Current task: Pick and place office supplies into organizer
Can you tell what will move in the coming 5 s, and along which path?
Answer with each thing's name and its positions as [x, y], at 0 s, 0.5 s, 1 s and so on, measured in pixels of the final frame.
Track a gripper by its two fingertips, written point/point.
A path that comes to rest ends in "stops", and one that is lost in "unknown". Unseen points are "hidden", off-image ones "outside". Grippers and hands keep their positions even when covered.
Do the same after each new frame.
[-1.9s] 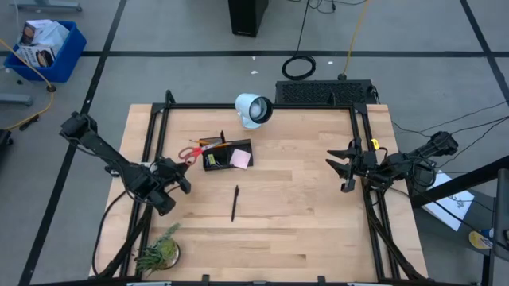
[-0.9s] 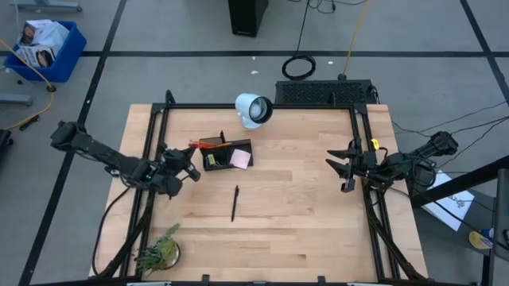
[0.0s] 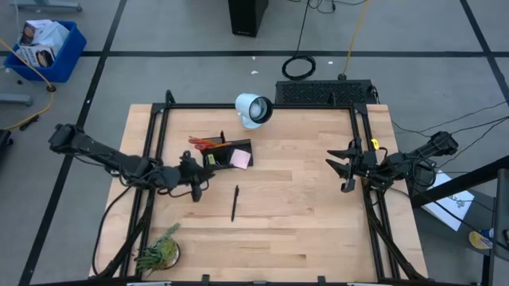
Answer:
black pen: [235, 203] [235, 203] [235, 203] [235, 203] [235, 203] [235, 203] [235, 203] [235, 203] [233, 201] [227, 191] [216, 172]
robot's left gripper: [214, 170]/[215, 173] [219, 184]/[220, 184] [229, 196]/[230, 196] [234, 198]/[239, 199] [232, 186]/[241, 188] [232, 185]/[241, 188] [232, 190]/[237, 191] [234, 192]/[235, 192] [234, 194]/[235, 194] [233, 189]/[234, 190] [219, 167]/[220, 168]

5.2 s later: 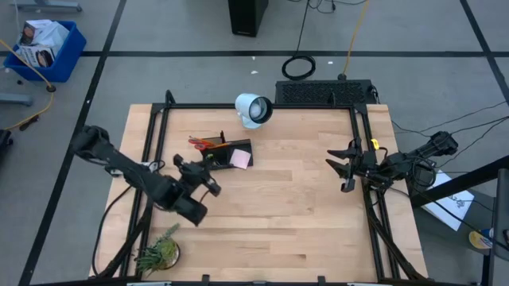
black pen: [211, 162] [214, 152] [217, 143] [221, 137] stops
robot's left gripper: [214, 158]/[215, 159] [217, 149]/[218, 150] [219, 140]/[220, 141] [221, 133]/[221, 135] [226, 133]/[226, 135] [228, 135]/[230, 142] [228, 131]/[231, 138] [233, 169]/[232, 177] [219, 202]/[216, 211] [206, 182]/[205, 191] [200, 180]/[199, 189]
robot's right gripper: [327, 159]/[328, 152] [327, 159]/[328, 152] [327, 159]/[328, 152] [327, 159]/[328, 152] [327, 159]/[328, 152] [327, 159]/[328, 152] [327, 159]/[328, 152] [327, 159]/[328, 152] [327, 159]/[328, 152] [323, 172]/[321, 166] [284, 170]/[284, 168]

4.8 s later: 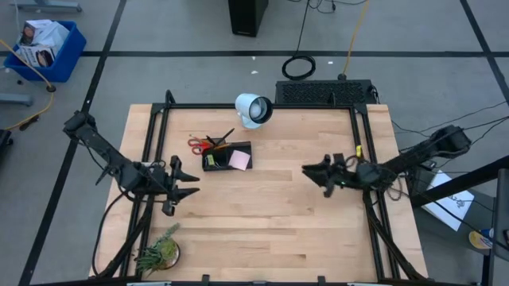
robot's right gripper: [304, 173]/[304, 169] [264, 153]/[266, 150] [236, 145]/[239, 143] [237, 135]/[242, 134] [235, 133]/[241, 132] [228, 131]/[233, 130] [229, 131]/[232, 131] [230, 129]/[231, 129] [228, 131]/[228, 131] [225, 139]/[228, 137] [228, 129]/[234, 127]

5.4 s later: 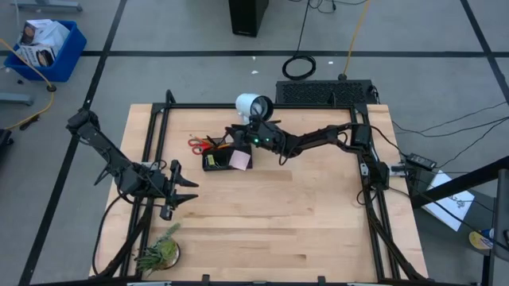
black pen: [223, 137] [223, 138] [222, 140] [221, 143] [219, 145] stops
robot's left gripper: [199, 187]/[197, 196] [199, 187]/[197, 196] [199, 187]/[198, 196] [199, 187]/[198, 196] [200, 187]/[198, 196] [200, 187]/[198, 196] [200, 186]/[199, 195] [200, 186]/[199, 195] [200, 180]/[200, 189] [206, 179]/[205, 187] [204, 168]/[204, 176]
robot's right gripper: [226, 127]/[232, 125] [226, 129]/[230, 128] [226, 129]/[226, 128] [222, 137]/[222, 137] [215, 141]/[215, 140] [214, 143]/[215, 143] [210, 153]/[211, 148] [205, 147]/[207, 138] [226, 178]/[226, 169] [273, 192]/[273, 182] [301, 184]/[300, 175]

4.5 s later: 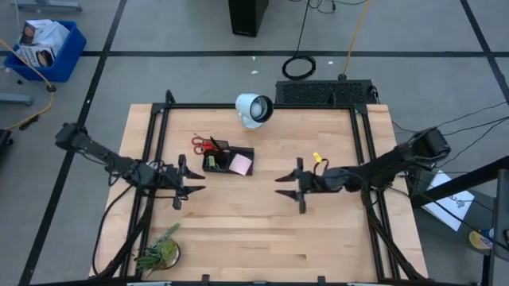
robot's left gripper: [206, 179]/[205, 187] [204, 168]/[204, 176] [198, 162]/[198, 169] [193, 156]/[193, 164] [198, 166]/[197, 174] [199, 158]/[199, 165] stops
robot's right gripper: [273, 192]/[273, 182] [301, 184]/[300, 175] [311, 176]/[310, 168] [320, 172]/[320, 163] [323, 170]/[323, 162] [324, 172]/[324, 163] [320, 171]/[320, 163] stops

